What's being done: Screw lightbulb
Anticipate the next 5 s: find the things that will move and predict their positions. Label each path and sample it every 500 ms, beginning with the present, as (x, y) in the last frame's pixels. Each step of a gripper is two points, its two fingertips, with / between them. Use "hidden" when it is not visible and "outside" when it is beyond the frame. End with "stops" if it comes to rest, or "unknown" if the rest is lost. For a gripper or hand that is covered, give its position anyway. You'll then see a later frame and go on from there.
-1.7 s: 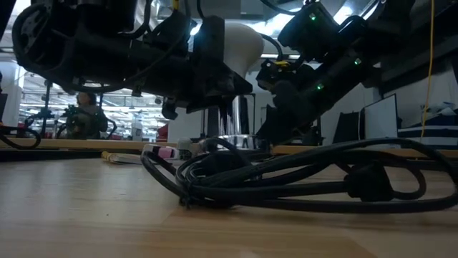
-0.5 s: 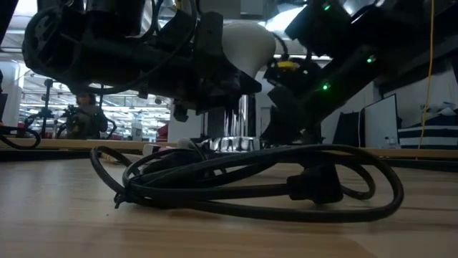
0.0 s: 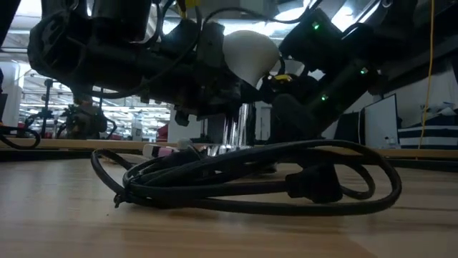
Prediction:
white light bulb: (248, 66) (249, 69) (249, 73) (248, 77) (250, 80) (248, 81) (249, 81) (248, 78) (247, 75) (246, 72) (246, 71)
chrome lamp base with socket: (235, 143) (233, 143) (231, 143) (237, 149) (242, 152) (240, 151) (242, 152) (243, 152) (243, 151) (239, 151) (236, 151)
bundled black power cord: (246, 179) (199, 179) (164, 176) (174, 166) (179, 160) (179, 161) (178, 161) (177, 162) (173, 163) (162, 166) (161, 166)
robot's left gripper: (252, 102)/(260, 95) (251, 107)/(259, 100) (247, 112)/(256, 107) (248, 115)/(256, 110) (255, 118)/(262, 116) (251, 123)/(259, 120) (251, 123)/(259, 120) (254, 122)/(261, 118) (252, 122)/(260, 119) stops
robot's right gripper: (254, 161)/(254, 161) (258, 156)/(258, 156) (238, 122)/(238, 122) (250, 130)/(250, 130) (264, 148)/(264, 148) (258, 159)/(259, 159) (258, 155)/(258, 155) (268, 142)/(268, 142) (261, 159)/(262, 159) (260, 152)/(260, 152) (259, 148)/(259, 148)

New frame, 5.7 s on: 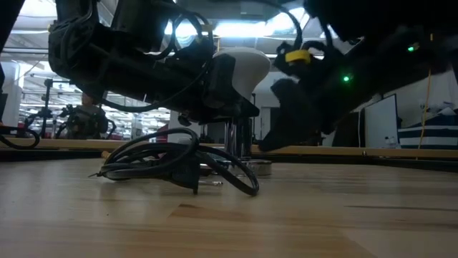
white light bulb: (243, 82) (243, 80) (244, 80) (246, 77) (248, 75) (250, 73) (240, 81) (239, 82) stops
chrome lamp base with socket: (238, 152) (239, 152) (239, 152) (237, 151) (233, 149) (228, 146) (232, 152) stops
bundled black power cord: (177, 162) (177, 162) (177, 163) (170, 164) (159, 164) (148, 165) (151, 162) stops
robot's left gripper: (248, 122)/(256, 120) (249, 122)/(257, 119) (249, 122)/(257, 119) (250, 123)/(258, 120) (249, 122)/(257, 118) (248, 121)/(256, 118) (245, 123)/(254, 121) (246, 123)/(255, 120) (247, 117)/(260, 111) (239, 109)/(252, 104) (228, 109)/(243, 104)
robot's right gripper: (262, 138)/(262, 138) (260, 148)/(260, 148) (267, 159)/(267, 159) (267, 161)/(268, 160) (261, 158)/(262, 158) (260, 159)/(261, 159) (254, 151)/(254, 151) (262, 144)/(262, 144) (250, 153)/(251, 153) stops

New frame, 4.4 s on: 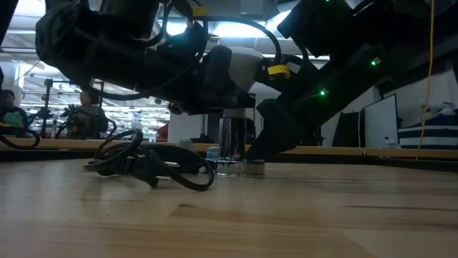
white light bulb: (236, 82) (235, 82) (237, 82) (238, 82) (241, 80) (246, 77) (249, 77) (250, 77) stops
chrome lamp base with socket: (231, 153) (231, 153) (232, 153) (233, 153) (236, 152) (244, 152) (248, 152) (250, 152) (251, 152) stops
bundled black power cord: (150, 161) (150, 161) (150, 161) (150, 161) (147, 162) (139, 163) (141, 162) (148, 160) (156, 157) stops
robot's left gripper: (240, 106)/(253, 102) (228, 110)/(243, 105) (230, 106)/(242, 101) (232, 105)/(241, 102) (237, 105)/(244, 102) (243, 105)/(250, 101) (241, 106)/(248, 103) (238, 114)/(243, 112) (232, 124)/(242, 120) (239, 120)/(253, 112) (230, 113)/(243, 101)
robot's right gripper: (251, 154)/(251, 154) (251, 156)/(252, 155) (251, 156)/(252, 156) (253, 148)/(254, 148) (270, 141)/(270, 140) (273, 150)/(273, 149) (272, 157)/(272, 157) (256, 136)/(257, 136) (262, 142)/(262, 142) (265, 145)/(265, 145) (265, 145)/(265, 145)

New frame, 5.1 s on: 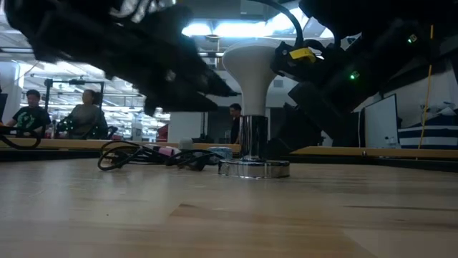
chrome lamp base with socket: (254, 152) (253, 152) (253, 152) (255, 152) (259, 152) (257, 152) (260, 151) (261, 148) (247, 146) (246, 146) (256, 149)
bundled black power cord: (159, 156) (159, 156) (159, 156) (160, 156) (164, 156) (163, 156) (165, 156) (169, 156) (176, 155) (184, 155) (191, 155)
robot's left gripper: (219, 107)/(230, 94) (154, 101)/(164, 81) (207, 121)/(221, 101) (237, 102)/(248, 86) (254, 105)/(266, 91) (255, 106)/(262, 99) (255, 106)/(262, 99) (256, 101)/(263, 93) (254, 101)/(261, 95) (253, 102)/(260, 97) (253, 105)/(261, 99)
robot's right gripper: (265, 145)/(265, 145) (263, 142)/(263, 142) (262, 141)/(262, 141) (262, 142)/(262, 141) (262, 142)/(262, 142) (262, 141)/(262, 141) (284, 118)/(284, 118) (283, 150)/(283, 149) (281, 156)/(281, 155) (282, 145)/(282, 145) (282, 141)/(283, 141)

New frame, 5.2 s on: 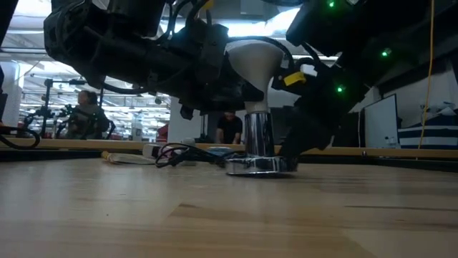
white light bulb: (255, 73) (254, 76) (255, 78) (254, 78) (252, 77) (251, 70) (249, 64) (248, 61) (248, 67) (249, 73) (250, 68)
chrome lamp base with socket: (260, 150) (254, 151) (252, 151) (250, 152) (251, 152) (255, 150) (257, 149) (258, 148) (252, 150) (245, 152) (248, 151)
bundled black power cord: (195, 155) (196, 156) (196, 156) (197, 156) (198, 156) (201, 156) (206, 154) (213, 152) (294, 162) (376, 172) (396, 174)
robot's left gripper: (253, 105)/(261, 99) (250, 108)/(257, 104) (250, 109)/(257, 104) (247, 118)/(260, 107) (250, 115)/(261, 108) (253, 111)/(259, 107) (254, 105)/(260, 99) (252, 106)/(258, 102) (245, 110)/(253, 106) (246, 111)/(253, 107) (249, 110)/(256, 105)
robot's right gripper: (280, 147)/(281, 147) (270, 138)/(270, 138) (267, 121)/(267, 121) (266, 119)/(267, 119) (266, 121)/(267, 120) (275, 124)/(275, 124) (265, 132)/(265, 131) (267, 158)/(267, 158) (268, 156)/(268, 156) (256, 132)/(256, 132) (280, 134)/(280, 134)

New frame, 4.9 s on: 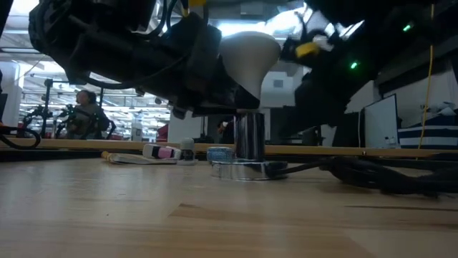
chrome lamp base with socket: (249, 152) (243, 148) (236, 149) (241, 152) (248, 152) (243, 152) (242, 152) (247, 151) (252, 149) (244, 147) (237, 146)
bundled black power cord: (397, 174) (390, 174) (310, 179) (264, 184) (253, 182) (143, 166) (81, 157) stops
robot's right gripper: (281, 124)/(281, 124) (266, 156)/(266, 156) (258, 138)/(259, 138) (282, 126)/(283, 125) (266, 149)/(267, 149) (271, 156)/(271, 156) (258, 135)/(258, 135) (277, 127)/(277, 126) (263, 153)/(263, 153) (266, 149)/(267, 149) (261, 147)/(261, 147)

